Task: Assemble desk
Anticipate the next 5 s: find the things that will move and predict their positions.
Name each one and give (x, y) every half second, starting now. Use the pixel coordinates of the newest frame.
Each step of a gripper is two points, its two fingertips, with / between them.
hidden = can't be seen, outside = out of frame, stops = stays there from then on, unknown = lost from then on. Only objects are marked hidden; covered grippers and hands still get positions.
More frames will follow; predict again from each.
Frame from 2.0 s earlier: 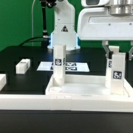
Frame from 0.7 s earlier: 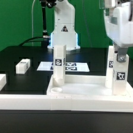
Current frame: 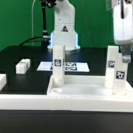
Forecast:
white desk leg: (120, 74) (121, 75) (121, 75) (121, 75) (122, 75) (123, 76) (121, 75) (119, 75) stops
white desk leg: (59, 63) (59, 63) (59, 63) (59, 63) (60, 62) (60, 60) (60, 59) (59, 62) stops
gripper: (129, 59)/(128, 61) (120, 61)/outside (113, 63)/outside (117, 65)/(129, 66) (116, 65)/(124, 67) (121, 65)/(122, 67) (120, 65)/(119, 67) (117, 58)/(117, 63) (101, 46)/(101, 48) (94, 46)/(96, 47) (71, 42)/(80, 41)

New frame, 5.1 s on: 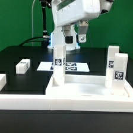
white desk leg: (23, 66) (23, 66) (23, 66) (23, 66) (23, 66) (23, 66) (23, 66) (23, 66) (22, 61) (20, 56) (19, 51)
gripper: (70, 43)/(80, 42) (48, 47)/(67, 47) (14, 49)/(36, 49) (7, 57)/(29, 57) (7, 61)/(28, 60) (6, 63)/(25, 62) (6, 64)/(24, 63) (12, 68)/(29, 68) (16, 68)/(24, 68) (16, 68)/(24, 68) (13, 51)/(21, 51)

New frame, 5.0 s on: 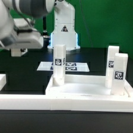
white desk leg: (19, 51) (14, 43) (9, 32) (8, 33) (30, 24) (29, 28) (37, 31) (42, 32) (46, 39) (52, 52) (57, 63)
gripper: (13, 51)/(21, 51) (9, 48)/(18, 48) outside/(8, 28) outside/(8, 26) (27, 13)/(38, 13) (20, 12)/(32, 13) (34, 21)/(46, 22) (36, 16)/(48, 16) (40, 23)/(53, 23) (46, 36)/(59, 37) (53, 49)/(65, 50)

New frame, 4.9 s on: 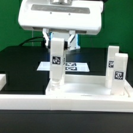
white desk leg: (119, 75) (119, 75) (118, 75) (119, 74) (116, 74) (114, 75) (113, 75) stops
white desk leg: (57, 62) (58, 66) (56, 68) (57, 69) (55, 70) (53, 70) (52, 70) stops
white desk leg: (59, 62) (59, 62) (59, 62) (59, 62) (57, 62) (55, 62) (54, 62) stops
white desk leg: (112, 64) (112, 64) (111, 64) (111, 63) (110, 63) (108, 64) (106, 64) stops
white square tabletop: (86, 88) (86, 88) (86, 88) (86, 88) (84, 88) (82, 88) (81, 88) stops
gripper: (52, 48)/(63, 49) (53, 52)/(65, 53) (51, 55)/(62, 56) (53, 56)/(65, 57) (53, 56)/(64, 57) (47, 58)/(59, 59) (41, 57)/(65, 60) (40, 57)/(66, 60) (36, 41)/(63, 43) (43, 47)/(70, 46) (40, 59)/(67, 58)

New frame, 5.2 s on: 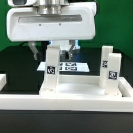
white desk leg: (113, 75) (118, 75) (121, 75) stops
white desk leg: (52, 70) (53, 70) (56, 70) (57, 71) (57, 71) (58, 72) (58, 72) (58, 72) (57, 72) stops
white desk leg: (53, 62) (57, 62) (59, 62) stops
white desk leg: (106, 64) (110, 64) (112, 64) stops
white square tabletop: (80, 88) (85, 88) (87, 88) stops
gripper: (42, 59)/(64, 59) (47, 59)/(59, 59) (51, 59)/(59, 61) (57, 61)/(58, 63) (53, 58)/(65, 63) (48, 61)/(71, 62) (46, 62)/(72, 60) (53, 61)/(64, 61) (53, 61)/(62, 63) (57, 61)/(59, 64) (52, 62)/(67, 65)

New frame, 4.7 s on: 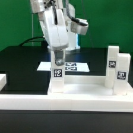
gripper: (57, 61)/(59, 64) (53, 62)/(71, 65) (46, 64)/(72, 63) (49, 64)/(65, 63) (53, 63)/(63, 64) (56, 63)/(59, 66) (60, 64)/(57, 66) (60, 63)/(60, 68) (58, 62)/(72, 67) (49, 61)/(73, 62) (54, 61)/(65, 62)

